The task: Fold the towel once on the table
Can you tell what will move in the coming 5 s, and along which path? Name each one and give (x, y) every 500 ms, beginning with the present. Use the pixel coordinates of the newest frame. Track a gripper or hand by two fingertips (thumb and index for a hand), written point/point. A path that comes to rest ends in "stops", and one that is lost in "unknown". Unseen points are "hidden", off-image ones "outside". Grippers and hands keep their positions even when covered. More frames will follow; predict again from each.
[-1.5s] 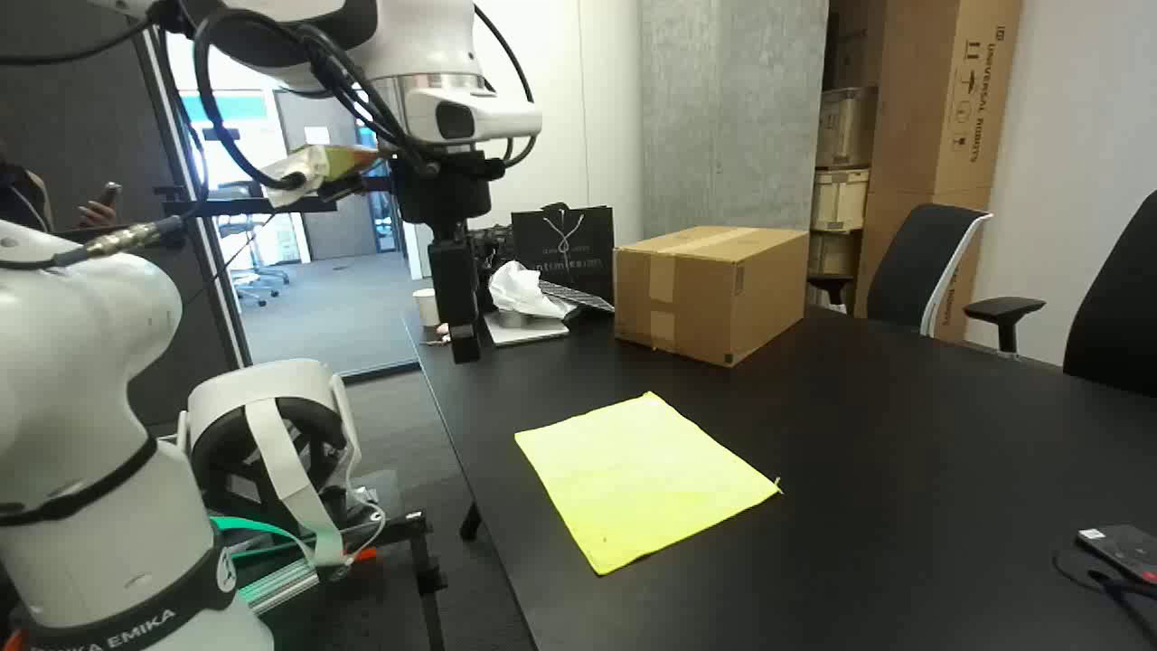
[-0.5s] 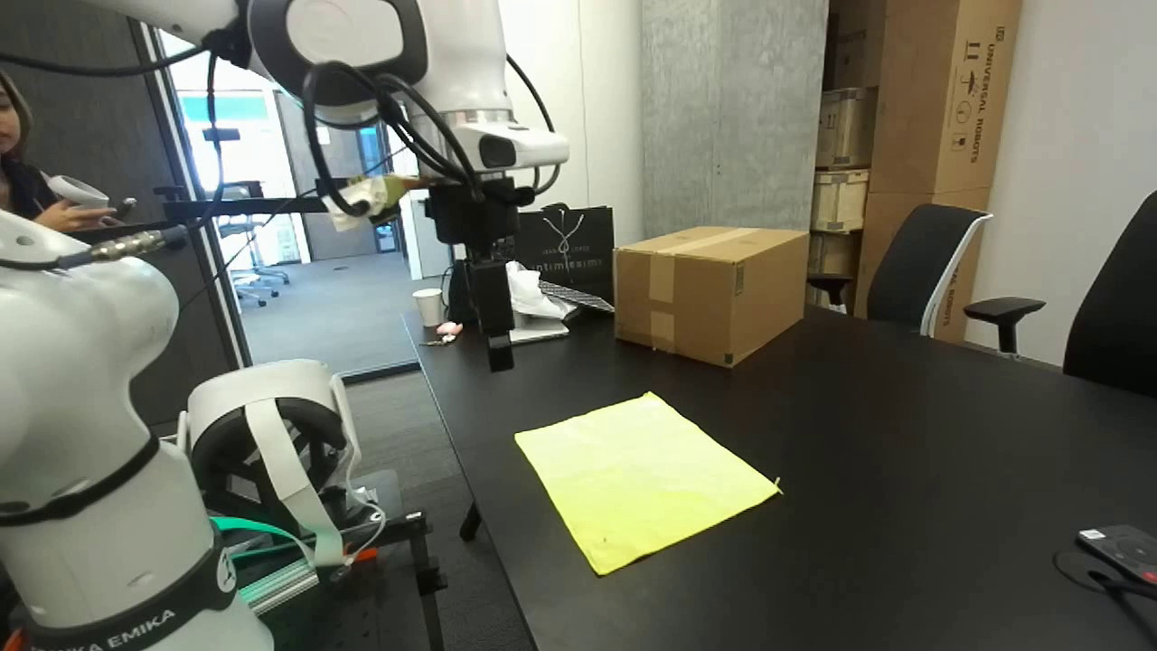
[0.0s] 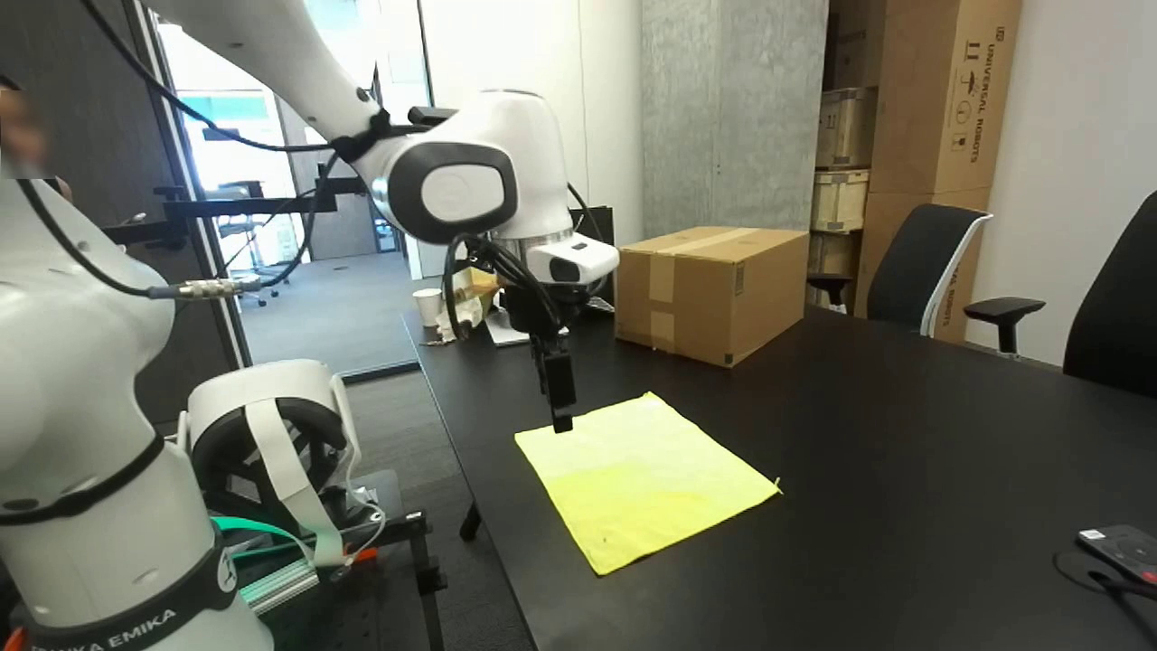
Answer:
yellow towel: (642, 477) (642, 477) (642, 477) (642, 477) (642, 477) (642, 477) (643, 477) (645, 476) (646, 474) (655, 466) (674, 458)
gripper: (565, 427)/(551, 393) (564, 496)/(561, 452) (569, 527)/(569, 478) (581, 550)/(578, 499) (608, 569)/(597, 518) (618, 575)/(605, 524) (619, 561)/(610, 528) (614, 541)/(613, 535) (620, 535)/(618, 529) (641, 496)/(639, 490) (709, 447)/(707, 442)

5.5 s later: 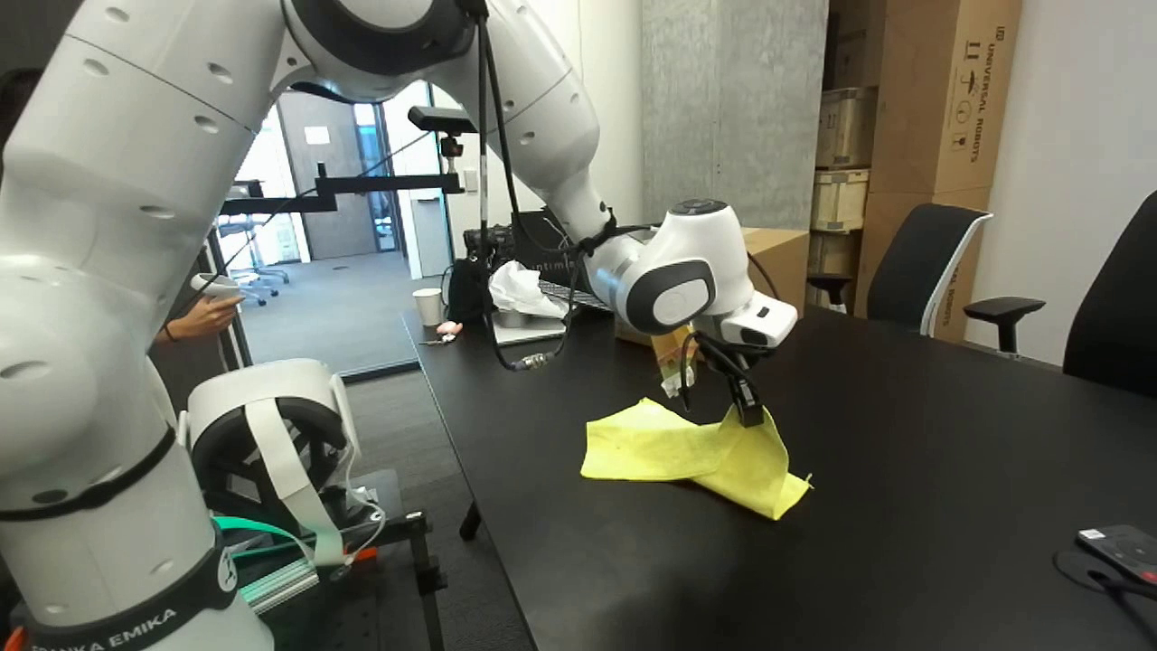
operator's hand: (208, 295)/(240, 298) (208, 282)/(233, 288) outside outside outside (183, 279)/(204, 284) (184, 283)/(204, 288) (183, 288)/(205, 294) (187, 275)/(208, 280) (192, 261)/(212, 267) (199, 251)/(219, 256)
gripper: (750, 426)/(747, 421) (771, 441)/(759, 421) (742, 446)/(722, 414) (648, 440)/(633, 411) (601, 438)/(586, 411) (597, 461)/(581, 433) (607, 475)/(589, 447) (610, 479)/(589, 451) (614, 479)/(592, 454) (614, 468)/(605, 458) (618, 451)/(616, 449)

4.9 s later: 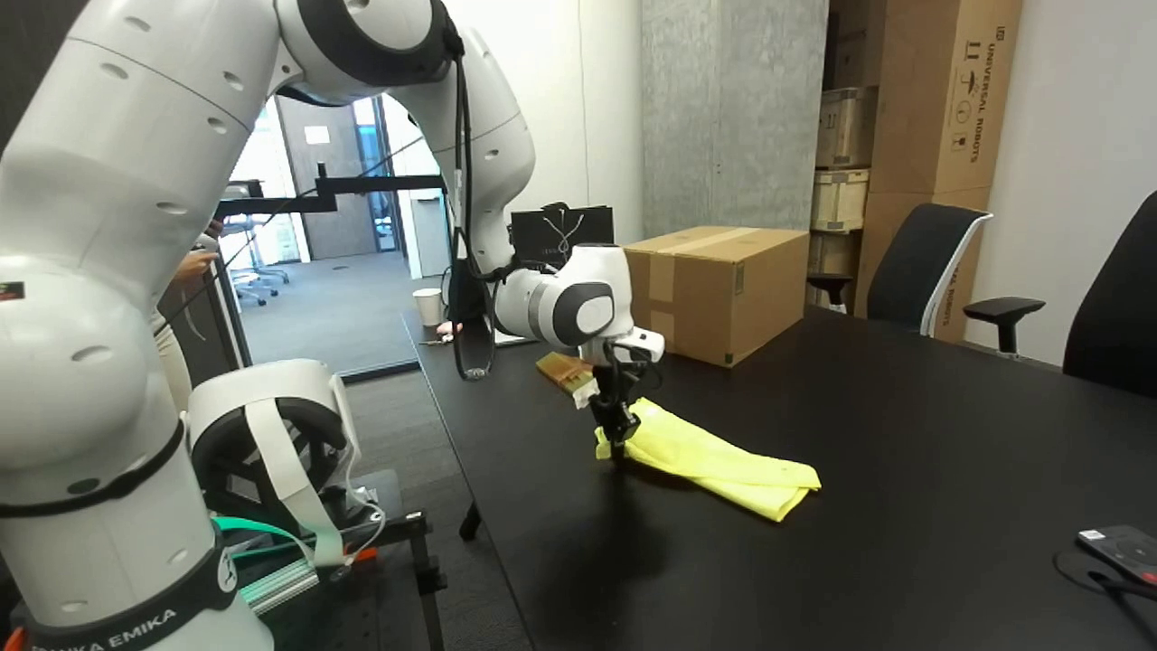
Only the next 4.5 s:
operator's hand: (195, 250)/(215, 255) (222, 258)/(242, 261) (248, 265)/(269, 268) (262, 273)/(284, 275) (277, 260)/(298, 260) (271, 244)/(292, 246) outside outside outside (139, 188)/(161, 204)
gripper: (618, 454)/(616, 452) (625, 418)/(622, 417) (634, 393)/(630, 392) (646, 401)/(643, 400) (670, 399)/(652, 393) (684, 358)/(655, 350) (693, 361)/(665, 354) (664, 356)/(643, 349) (608, 353)/(601, 337) (584, 374)/(575, 350)

